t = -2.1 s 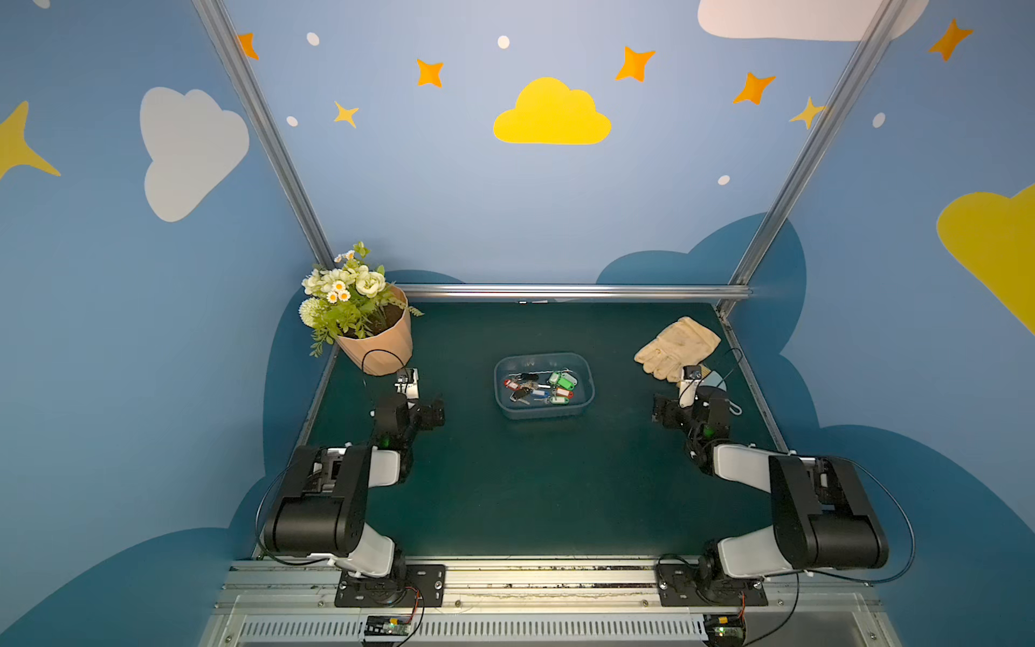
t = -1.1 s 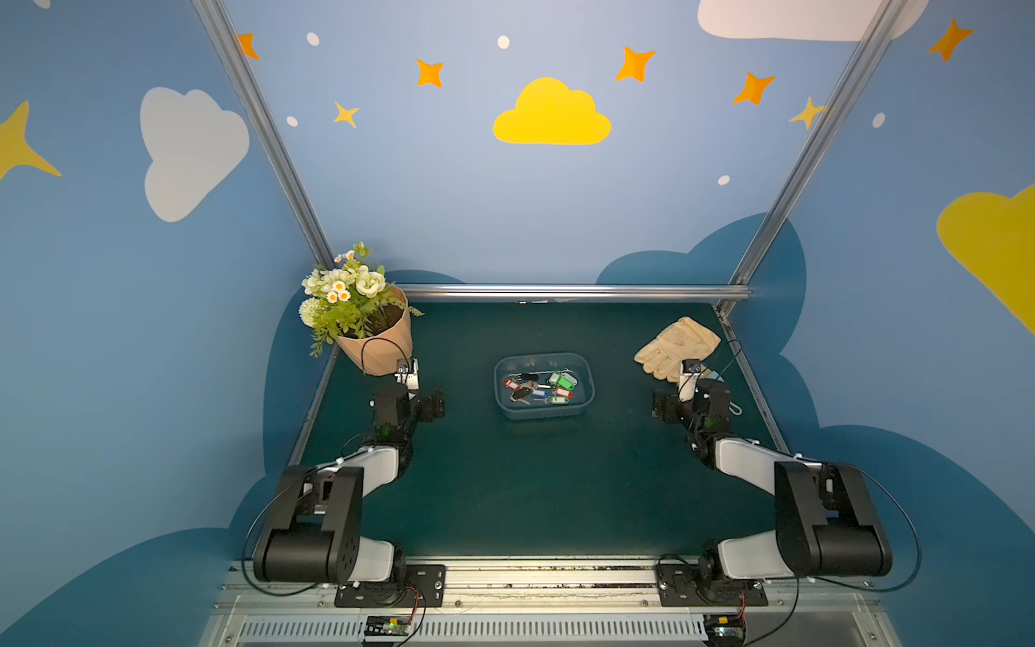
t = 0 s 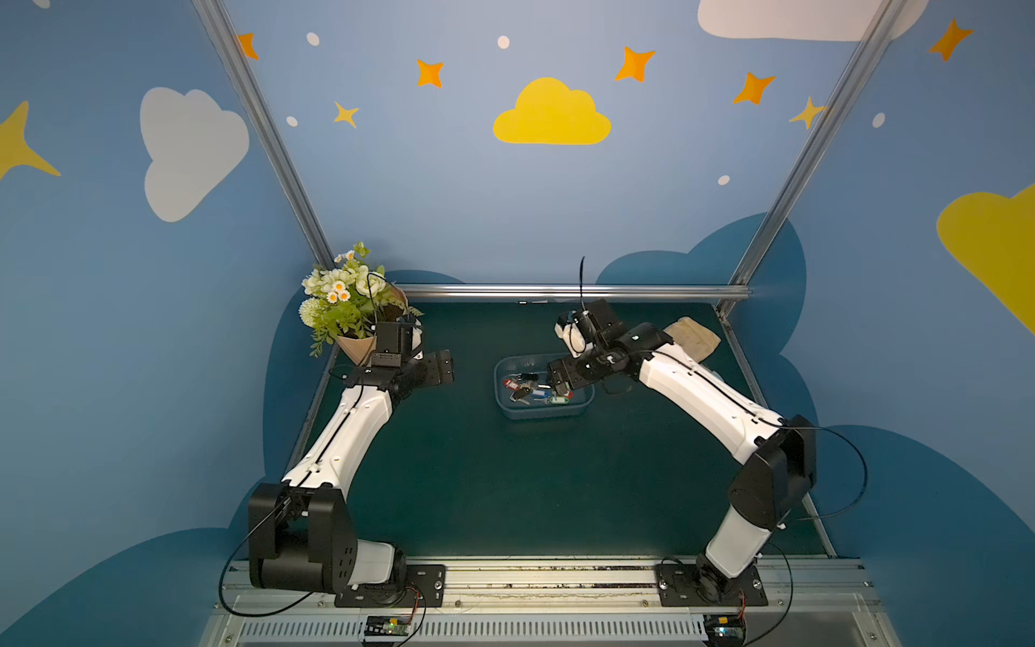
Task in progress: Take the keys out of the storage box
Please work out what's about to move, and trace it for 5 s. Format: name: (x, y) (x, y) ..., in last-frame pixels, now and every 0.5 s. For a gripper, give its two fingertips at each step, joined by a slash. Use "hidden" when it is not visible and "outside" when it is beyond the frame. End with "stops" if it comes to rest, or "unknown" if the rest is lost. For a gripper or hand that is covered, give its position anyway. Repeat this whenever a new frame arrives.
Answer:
key with pale green tag: hidden (556, 378) hidden hidden hidden hidden (553, 374) (585, 400) (592, 428) (572, 449) (581, 456)
left gripper: (451, 353)/(453, 380) (456, 357)/(458, 385) (456, 357)/(458, 385) (456, 357)/(458, 385) (456, 357)/(458, 385) (458, 355)/(459, 383) (459, 353)/(459, 382) (496, 341)/(493, 368) (529, 345)/(523, 371) (543, 356)/(537, 382) (544, 358)/(538, 382)
right gripper: (558, 393)/(548, 369) (551, 380)/(542, 361) (551, 387)/(543, 370) (552, 384)/(544, 370) (548, 385)/(542, 375) (547, 382)/(544, 377) (549, 374)/(546, 369) (589, 401)/(585, 396) (598, 431)/(595, 426) (578, 451)/(574, 446) (585, 463)/(580, 455)

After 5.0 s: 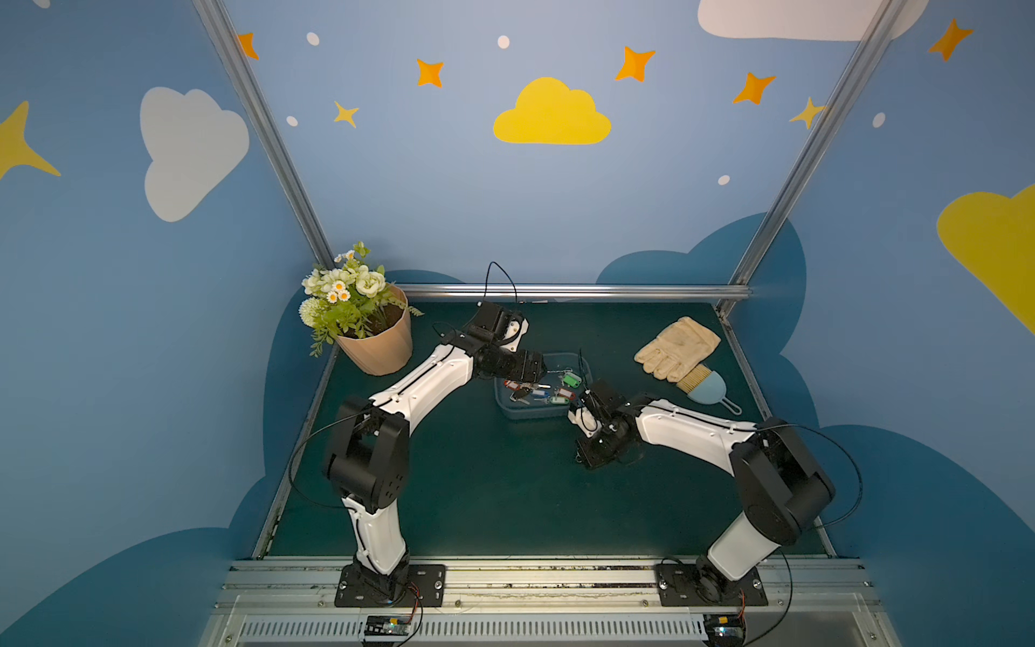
left gripper: (543, 357)/(537, 382) (555, 359)/(547, 380) (565, 368)/(558, 386) (568, 368)/(560, 386) (568, 368)/(560, 385) (568, 369)/(560, 385) (567, 370)/(559, 384) (563, 366)/(554, 380) (566, 367)/(559, 381) (564, 376)/(558, 385) (561, 378)/(558, 381)
right gripper: (584, 464)/(579, 458) (597, 445)/(590, 424) (615, 427)/(611, 401) (619, 422)/(616, 395) (618, 422)/(614, 395) stops

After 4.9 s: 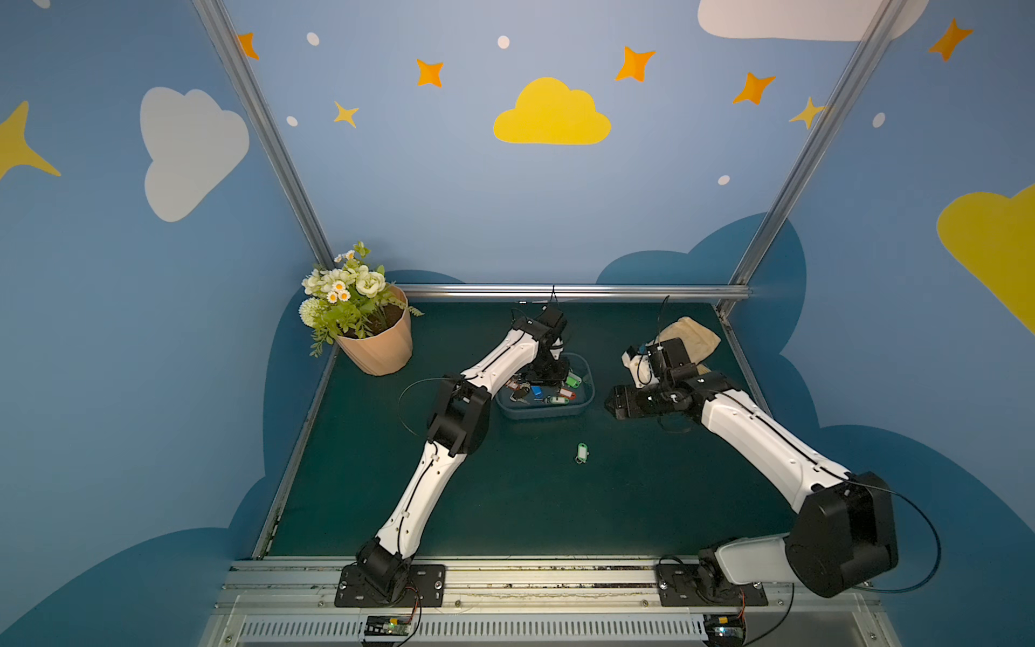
key with red tag: (564, 391) (551, 369) (548, 417) (553, 453) (559, 454) stops
left gripper: (563, 380)/(560, 383) (553, 362)/(548, 366) (547, 409)/(542, 412) (555, 446)/(550, 450) (560, 444)/(554, 451) (545, 407)/(538, 423) (502, 374)/(503, 389) (483, 364)/(486, 378) stops
right gripper: (611, 417)/(608, 391) (611, 417)/(608, 391) (604, 405)/(601, 379) (602, 401)/(598, 375) (601, 400)/(597, 374) (588, 394)/(583, 369) (545, 390)/(538, 372) (524, 392)/(517, 379) (520, 392)/(516, 385) (526, 384)/(522, 379) (535, 404)/(532, 399)

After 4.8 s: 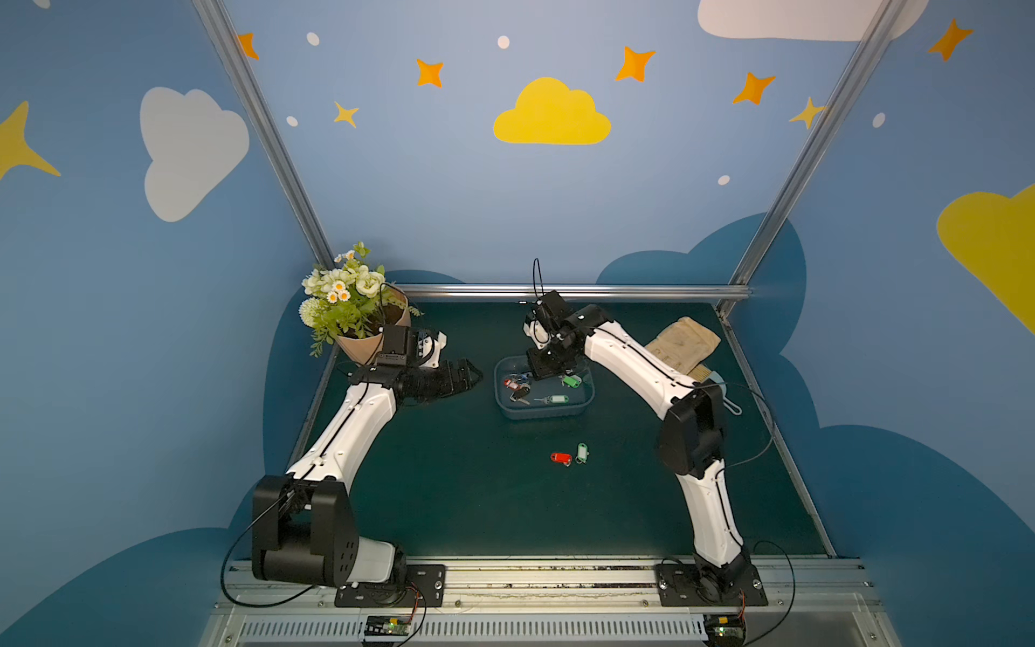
key with blue tag: (535, 380) (530, 446) (528, 451) stops
right gripper: (535, 377)/(532, 372) (535, 443)/(532, 438) (534, 450)/(529, 445) (543, 455)/(537, 448) (539, 458)/(533, 449) (558, 460)/(552, 451) (566, 463)/(560, 455) (560, 459)/(552, 452) (553, 456)/(545, 450) (553, 390)/(543, 378) (529, 385)/(521, 375)

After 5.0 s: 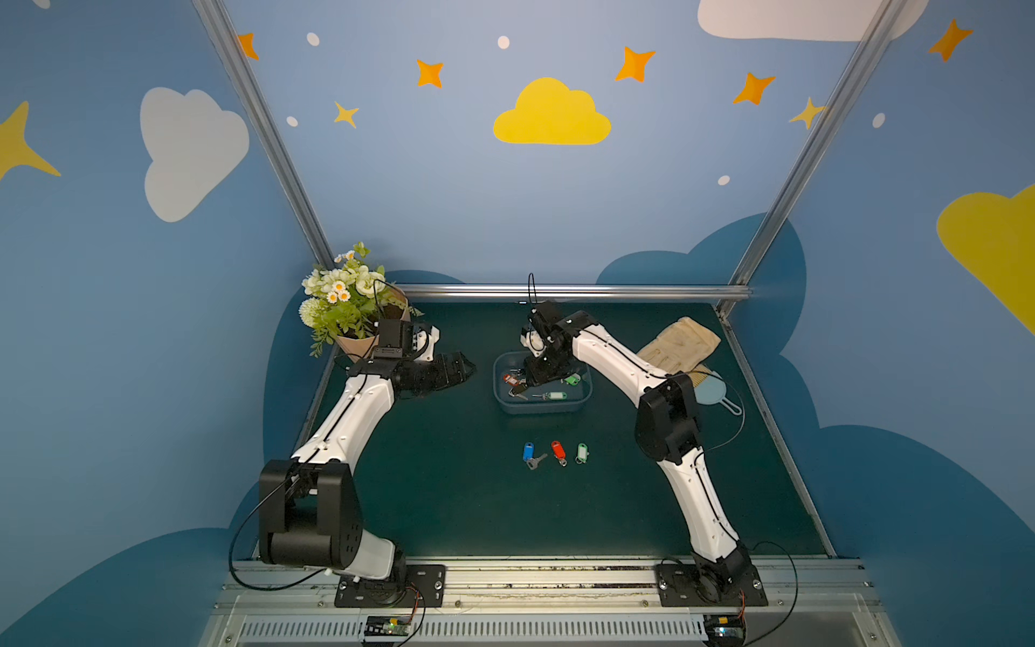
key with red and white tag: (513, 380) (511, 379) (510, 377) (516, 375) (539, 401) (576, 460) (593, 493) (578, 492) (582, 494) stops
left gripper: (472, 361)/(474, 374) (471, 361)/(473, 374) (471, 362)/(472, 375) (472, 361)/(474, 373) (482, 356)/(484, 369) (500, 351)/(501, 364) (509, 352)/(510, 365) (506, 355)/(507, 367) stops
right gripper: (529, 385)/(521, 375) (524, 386)/(517, 377) (520, 386)/(513, 378) (523, 377)/(520, 372) (546, 397)/(543, 392) (583, 456)/(580, 451) (599, 493)/(596, 488) (590, 493)/(585, 488) (592, 479)/(583, 469) (582, 416)/(572, 400) (555, 377)/(547, 364)

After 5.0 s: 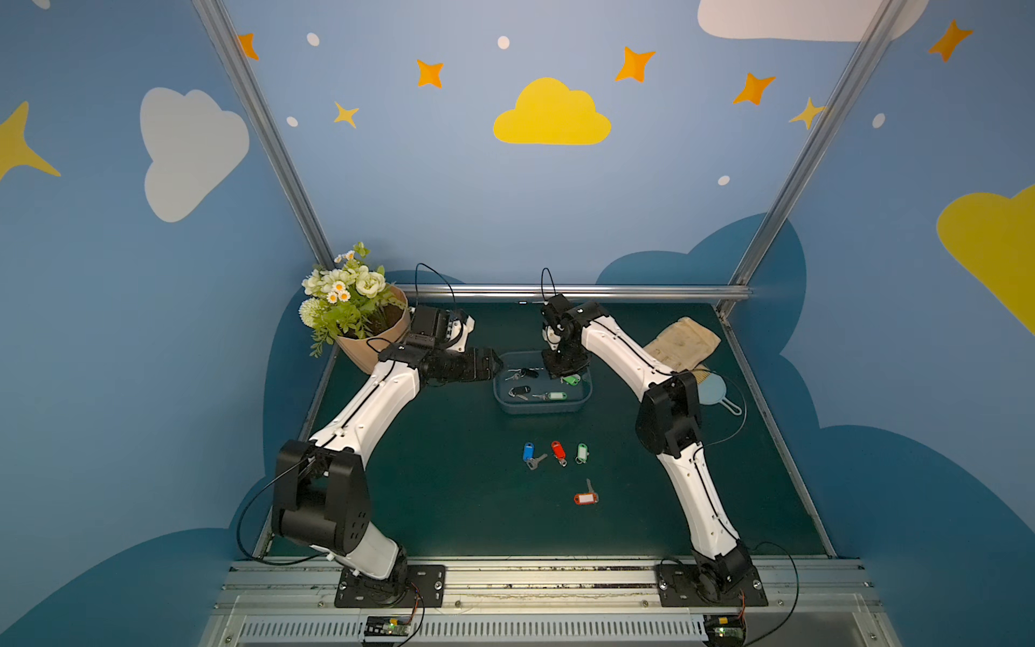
key with bright green tag: (569, 378) (569, 378) (569, 378) (569, 378) (565, 378) (555, 394) (553, 449) (559, 489) stops
right gripper: (555, 377)/(547, 364) (558, 381)/(549, 370) (558, 382)/(549, 374) (554, 380)/(549, 374) (552, 378)/(549, 373) (550, 390)/(547, 386) (554, 444)/(551, 439) (560, 487)/(556, 483) (561, 491)/(556, 485) (569, 479)/(562, 472) (587, 443)/(580, 432)

